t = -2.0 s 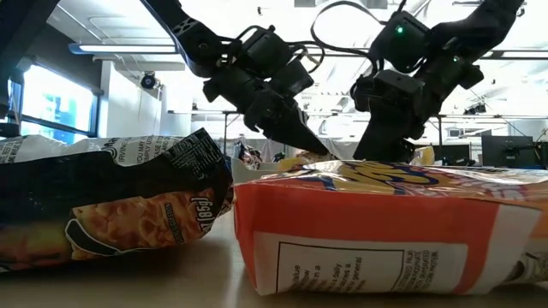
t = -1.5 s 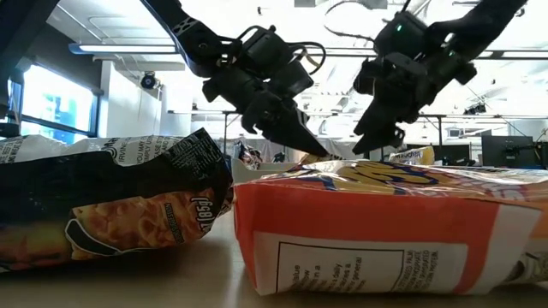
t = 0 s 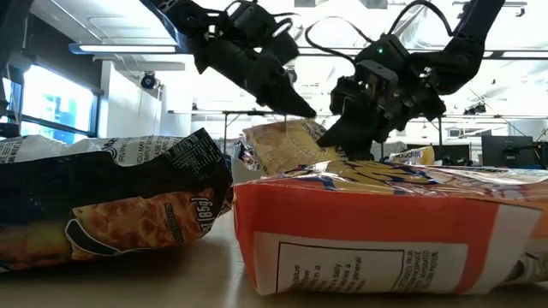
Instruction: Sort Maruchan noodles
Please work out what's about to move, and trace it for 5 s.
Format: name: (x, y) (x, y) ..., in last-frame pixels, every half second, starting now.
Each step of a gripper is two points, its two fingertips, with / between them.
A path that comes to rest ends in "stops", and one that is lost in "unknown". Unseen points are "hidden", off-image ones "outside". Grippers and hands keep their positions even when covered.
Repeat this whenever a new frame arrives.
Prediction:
yellow Maruchan noodle packet: (293, 151) (329, 120) (369, 120) (400, 150) (406, 153) (406, 153) (406, 152) (406, 162) (407, 163) (410, 163) (412, 163)
robot's left gripper: (314, 116)/(314, 116) (265, 72)/(265, 72) (260, 69)/(260, 69) (260, 70)/(260, 70) (260, 72)/(260, 72) (260, 76)/(260, 76) stops
robot's right gripper: (319, 147)/(318, 153) (322, 96)/(323, 103) (380, 101)/(384, 103) (398, 144)/(402, 144) (403, 145)/(406, 145) (399, 145)/(401, 145) (398, 143)/(399, 143) (397, 162)/(399, 162) (400, 154)/(404, 152) (404, 146)/(413, 141) (384, 149)/(388, 149)

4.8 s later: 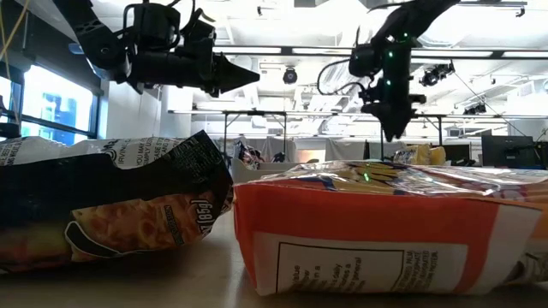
black Fire Noodle packet: (107, 200) (107, 200) (107, 200) (107, 200) (107, 200) (107, 200) (107, 200) (100, 198) (109, 185) (176, 107) (234, 22)
robot's left gripper: (260, 77)/(260, 77) (260, 80)/(260, 80) (260, 79)/(260, 79) (260, 82)/(260, 82) (258, 83)/(258, 83) (210, 121)/(202, 113) (205, 149)/(186, 125) (209, 188)/(184, 168) (173, 172)/(171, 171) (229, 26)/(229, 26) outside
robot's right gripper: (389, 141)/(395, 139) (381, 167)/(382, 166) (373, 169)/(373, 169) (364, 146)/(364, 146) (359, 117)/(359, 117) (362, 114)/(362, 114) (355, 101)/(355, 101) (352, 99)/(352, 99) (352, 93)/(352, 93) (352, 96)/(352, 96) (348, 84)/(344, 92)

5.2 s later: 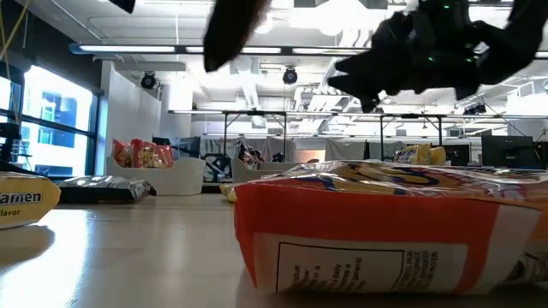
black Fire Noodle packet: (240, 9) (238, 142) (228, 164) (223, 181) (215, 190) (211, 195) (217, 193) (224, 185) (233, 166) (238, 154) (235, 154)
robot's left gripper: outside (248, 97)/(248, 97) (247, 125)/(247, 125) (236, 114)/(234, 113) (160, 145)/(167, 130) (165, 194)/(178, 178) (183, 201)/(190, 188) (210, 163)/(210, 163) (229, 129)/(229, 129) (230, 116)/(230, 116) (233, 105)/(233, 105)
robot's right gripper: (334, 67)/(327, 81) (295, 87)/(296, 96) (299, 95)/(299, 104) (303, 96)/(302, 106) (302, 111)/(301, 121) (295, 113)/(295, 122) (295, 113)/(295, 121) (292, 130)/(291, 146) (284, 140)/(274, 169) (281, 139)/(269, 167) (274, 136)/(256, 162)

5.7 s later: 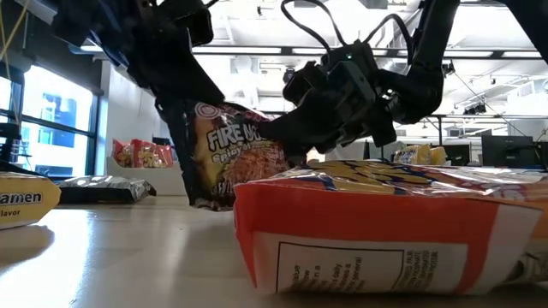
black Fire Noodle packet: (231, 155) (214, 155) (205, 141) (206, 136) (215, 122) (240, 99) (245, 121) (249, 142) (254, 163) stops
robot's left gripper: (222, 105)/(220, 100) (208, 103)/(212, 79) (201, 130)/(203, 109) (196, 122)/(195, 115) (200, 95)/(200, 94) (229, 84)/(230, 83) (262, 108)/(263, 107) (257, 148)/(258, 148) (257, 157)/(258, 157) (255, 159)/(262, 159) (253, 160)/(262, 160)
robot's right gripper: (259, 135)/(253, 143) (248, 136)/(244, 141) (238, 121)/(234, 127) (236, 121)/(232, 129) (255, 100)/(251, 111) (310, 101)/(309, 102) (317, 105)/(317, 105) (319, 94)/(319, 94) (320, 98)/(320, 98) stops

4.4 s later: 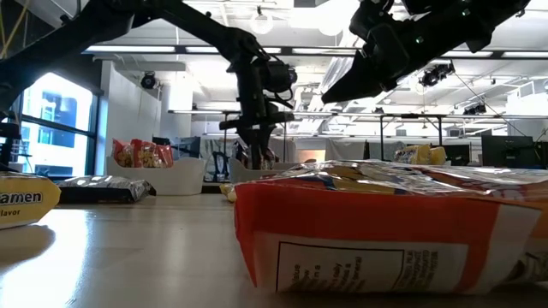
robot's left gripper: (255, 159)/(261, 159) (253, 160)/(262, 160) (252, 159)/(261, 159) (246, 145)/(255, 146) (252, 99)/(258, 99) (266, 71)/(271, 66) (239, 142)/(244, 138) (227, 197)/(234, 200) (240, 199)/(240, 199) (277, 158)/(277, 158) (269, 172)/(268, 177)
robot's right gripper: (322, 100)/(322, 100) (322, 101)/(322, 101) (322, 101)/(322, 101) (323, 102)/(323, 102) (325, 105)/(325, 105) (330, 89)/(330, 89) (322, 88)/(322, 88) (321, 92)/(321, 92) (324, 100)/(326, 103) (327, 108)/(330, 110) (329, 113)/(332, 114)

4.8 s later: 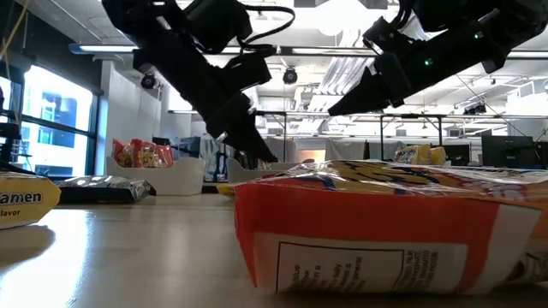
yellow Maruchan noodle packet: (261, 191) (261, 191) (261, 191) (261, 191) (262, 190) (263, 190) (268, 187) (289, 160) (290, 153) (292, 152) (290, 147)
robot's left gripper: (271, 159)/(272, 160) (271, 182)/(271, 195) (274, 195)/(274, 196) (281, 192)/(281, 194) (281, 183)/(288, 190) (288, 195)/(294, 205) (305, 189)/(305, 190) (323, 133)/(323, 133) (326, 120)/(326, 120) (304, 87)/(306, 86) (223, 121)/(224, 118)
robot's right gripper: (329, 112)/(332, 113) (329, 113)/(332, 114) (330, 114)/(333, 115) (331, 117)/(334, 118) (331, 116)/(334, 118) (331, 117)/(334, 118) (340, 133)/(341, 130) (326, 160)/(327, 150) (316, 148)/(315, 146) (315, 147)/(315, 146) (311, 133)/(311, 133)

